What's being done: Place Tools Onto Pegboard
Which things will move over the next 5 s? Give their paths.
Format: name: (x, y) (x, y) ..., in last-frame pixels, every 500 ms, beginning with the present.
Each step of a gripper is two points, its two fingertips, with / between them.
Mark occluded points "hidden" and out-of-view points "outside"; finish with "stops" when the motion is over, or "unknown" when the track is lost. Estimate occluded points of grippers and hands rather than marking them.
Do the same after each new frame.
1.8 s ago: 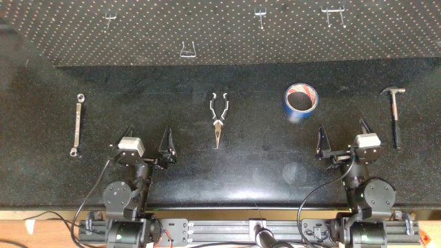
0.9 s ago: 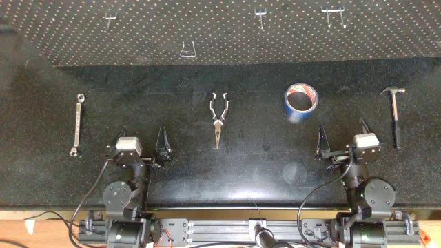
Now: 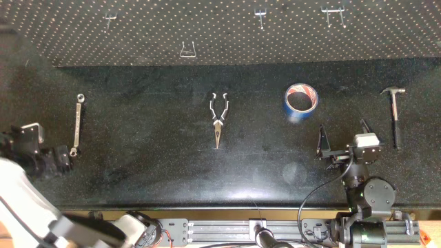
silver ring wrench: (77, 125) (77, 125) (77, 125) (67, 113) (57, 101) (87, 101) (112, 74) (113, 67) (117, 55) (122, 41) (123, 41)
robot's left gripper: (35, 171)/(73, 160) (59, 113)/(92, 113) (65, 117)/(95, 115) (84, 116)/(85, 116) (33, 78)/(33, 78) (91, 93)/(92, 93) (109, 60)/(110, 60) (111, 58)/(112, 58) (112, 55)/(113, 55) (96, 52)/(131, 48) (153, 99)/(189, 98)

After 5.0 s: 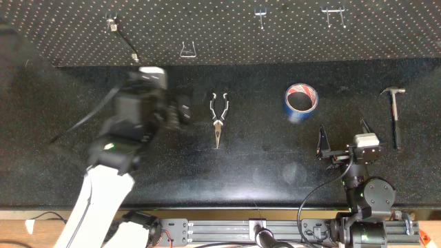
black and white needle-nose pliers: (218, 118) (218, 118) (218, 118) (218, 118) (219, 117) (201, 102) (180, 61) (177, 41) (183, 43) (189, 45) (192, 46)
robot's left gripper: (153, 99)/(189, 98) (204, 118)/(235, 112) (206, 108)/(236, 108) (210, 108)/(230, 108) (212, 108)/(228, 108) (197, 112)/(215, 112) (164, 31)/(184, 28) (167, 24)/(187, 22) (171, 27)/(190, 26) (163, 28)/(199, 25) (103, 99)/(141, 90)

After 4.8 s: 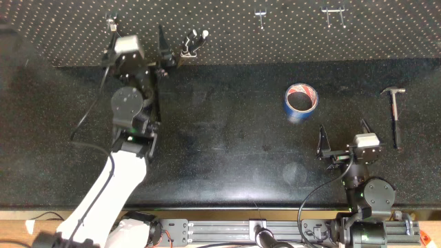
blue tape roll: (300, 101) (300, 101) (300, 101) hidden hidden hidden hidden (257, 31) (258, 29) (260, 27) (260, 26)
robot's left gripper: (121, 36)/(162, 29) (107, 127)/(143, 119) (120, 128)/(156, 124) (123, 127)/(159, 125) stops
robot's right gripper: (322, 122)/(359, 118) (322, 122)/(359, 118) (322, 122)/(359, 118) (322, 122)/(359, 118) (305, 98)/(338, 101) (268, 103)/(299, 101) (284, 80)/(286, 80) (244, 38)/(245, 37) (238, 36)/(245, 34) (258, 81)/(282, 70) (374, 122)/(408, 128)

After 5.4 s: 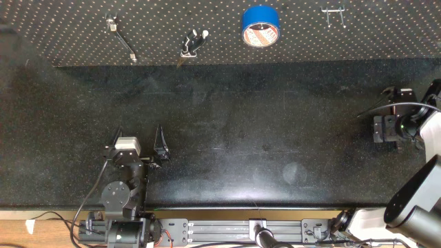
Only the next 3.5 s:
claw hammer with black handle: (395, 116) (395, 116) (391, 115) (364, 76) (337, 37) (332, 30) stops
robot's right gripper: (373, 127)/(407, 127) (376, 127)/(402, 127) (391, 129)/(392, 129) (333, 54)/(334, 54) (314, 62)/(350, 59) (315, 112)/(353, 105) (321, 121)/(358, 120) (320, 121)/(357, 120)

